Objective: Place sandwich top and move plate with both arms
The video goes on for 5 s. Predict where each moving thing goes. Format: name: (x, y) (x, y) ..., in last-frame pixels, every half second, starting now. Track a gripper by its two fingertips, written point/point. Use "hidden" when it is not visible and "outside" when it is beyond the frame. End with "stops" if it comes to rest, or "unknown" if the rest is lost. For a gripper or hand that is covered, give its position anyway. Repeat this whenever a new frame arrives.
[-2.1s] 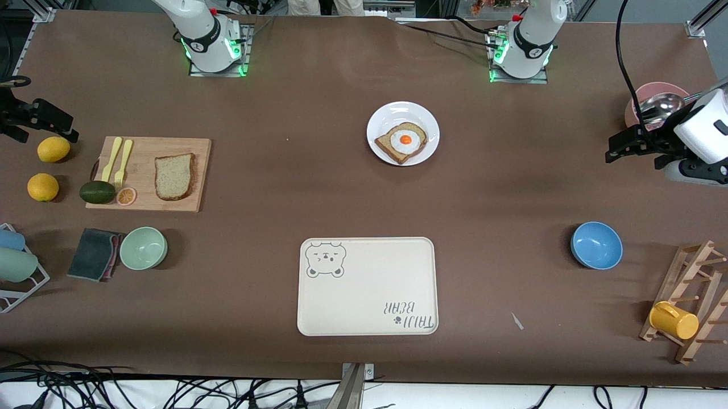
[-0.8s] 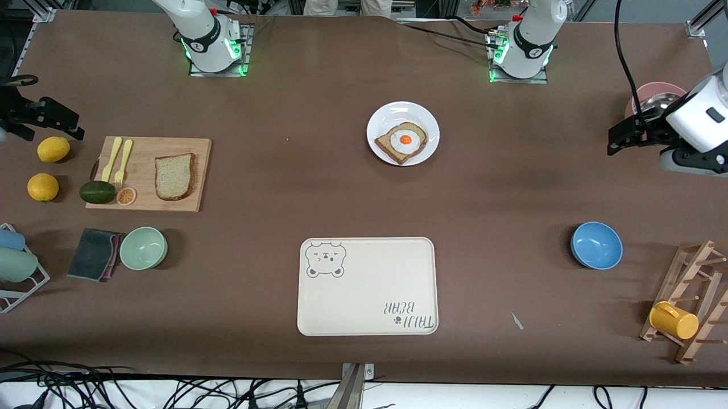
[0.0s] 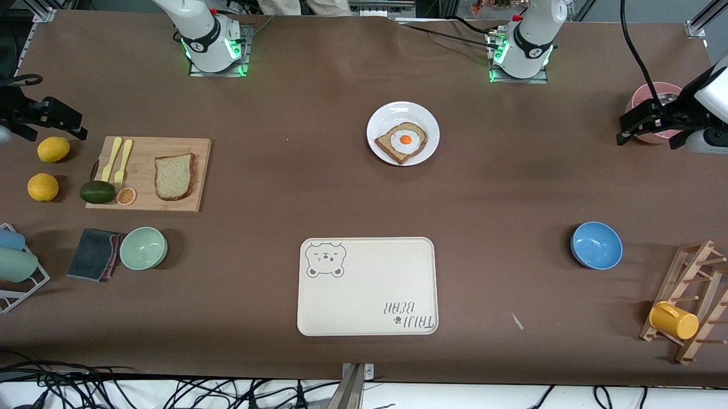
robot's right gripper: (37, 137)/(83, 136) (37, 137)/(83, 136) (37, 136)/(83, 135) (35, 136)/(82, 135) (35, 136)/(82, 135) (35, 136)/(82, 135) (35, 136)/(82, 135) (35, 136)/(82, 135) (48, 131)/(92, 130) (104, 169)/(142, 173) (162, 183)/(194, 193)

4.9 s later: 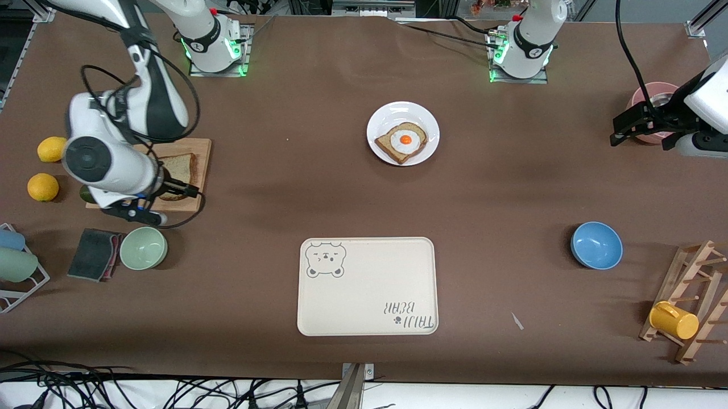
plain bread slice: (174, 176) (174, 176) (174, 176) (176, 175) (179, 173) (222, 159) (311, 143) (379, 132) (404, 131) stops
robot's right gripper: (156, 183)/(190, 192) (171, 186)/(193, 195) (174, 190)/(190, 198) (181, 193)/(184, 194) (184, 190)/(185, 191) (226, 181)/(228, 182) (313, 159)/(313, 160) (368, 150)/(369, 151) (400, 145)/(400, 147) (391, 142)/(394, 156) (354, 153)/(366, 183)

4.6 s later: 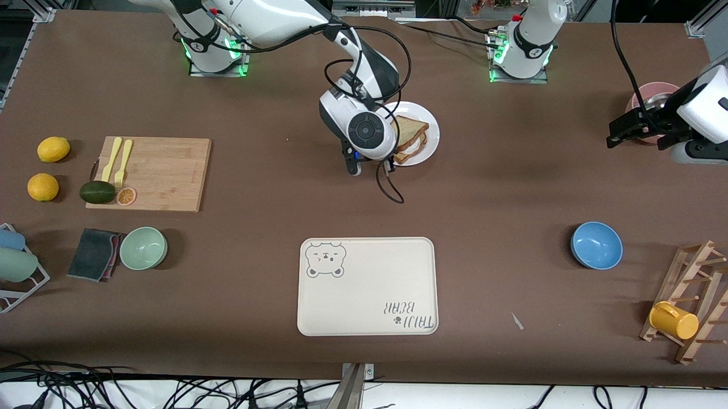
robot's left gripper: (609, 143)/(656, 145) (609, 143)/(655, 145) (590, 147)/(633, 150) (584, 159)/(616, 162) (559, 157)/(583, 166) (531, 153)/(550, 165) (501, 151)/(515, 164) (481, 142)/(488, 160) (469, 144)/(472, 156) (449, 152)/(455, 163) (444, 146)/(450, 156)
robot's right gripper: (385, 140)/(390, 161) (339, 162)/(354, 192) (251, 193)/(278, 216) (153, 199)/(189, 207) (72, 170)/(114, 172) (30, 148)/(79, 148) stops

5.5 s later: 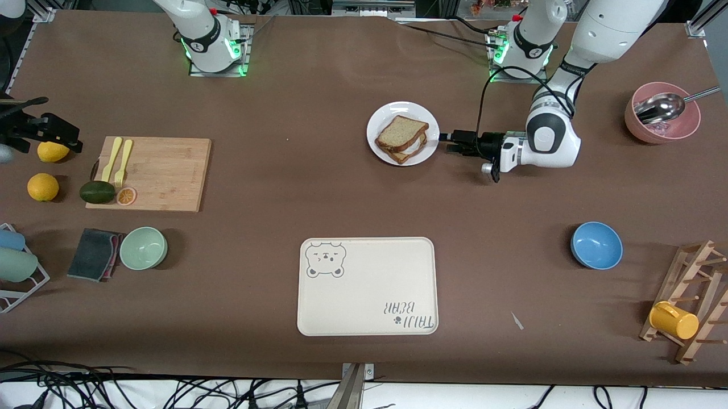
robot's left gripper: (439, 138)/(446, 148) (435, 136)/(442, 146) (429, 135)/(437, 145) (429, 136)/(435, 144) (428, 137)/(435, 145) stops

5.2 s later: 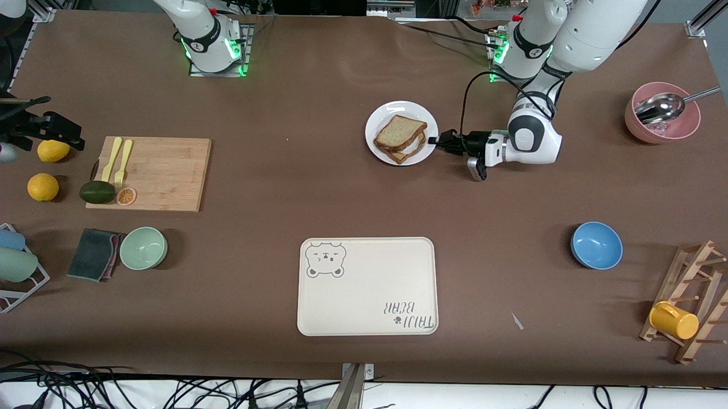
plain bread slice: (399, 133) (398, 136) (397, 139) (396, 144) (391, 153) (383, 161) (371, 165) (360, 168) stops
white plate: (402, 133) (402, 133) (401, 137) (399, 143) (394, 150) (387, 158) (376, 162) (364, 164) stops
toast with fried egg: (402, 142) (402, 145) (401, 148) (400, 153) (395, 162) (388, 170) (377, 175) (366, 177) stops
robot's left gripper: (428, 141)/(429, 142) (429, 142)/(429, 142) (428, 145)/(429, 145) (427, 150)/(428, 151) (425, 159)/(425, 159) (416, 164)/(416, 165) (406, 169)/(407, 170) (392, 167)/(392, 168) stops

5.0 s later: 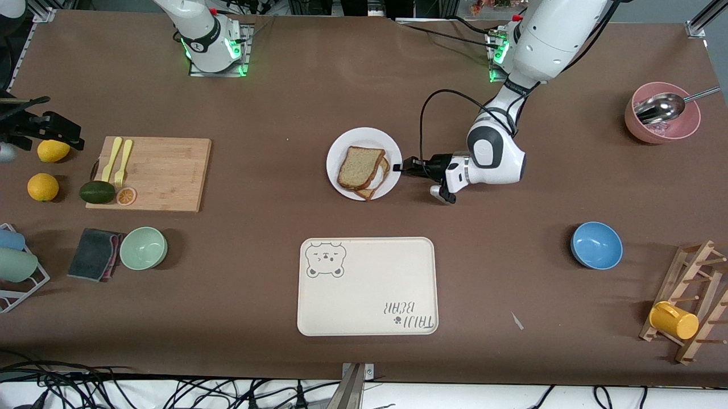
plain bread slice: (359, 168) (358, 169) (357, 170) (362, 183) (368, 205) (378, 235) (388, 270) (390, 288) stops
white plate: (364, 164) (363, 164) (362, 165) (368, 177) (374, 200) (383, 228) (394, 261) (395, 278) stops
toast with fried egg: (365, 176) (365, 177) (364, 177) (371, 190) (378, 213) (387, 241) (397, 274) (399, 291) stops
robot's left gripper: (393, 168)/(393, 169) (391, 167)/(396, 170) (392, 168)/(394, 169) (398, 177)/(398, 178) (409, 199)/(409, 200) (418, 226)/(418, 227) (429, 257)/(430, 257) (429, 271)/(429, 271) (425, 273)/(426, 273) (424, 274)/(433, 274) (429, 274)/(443, 274)

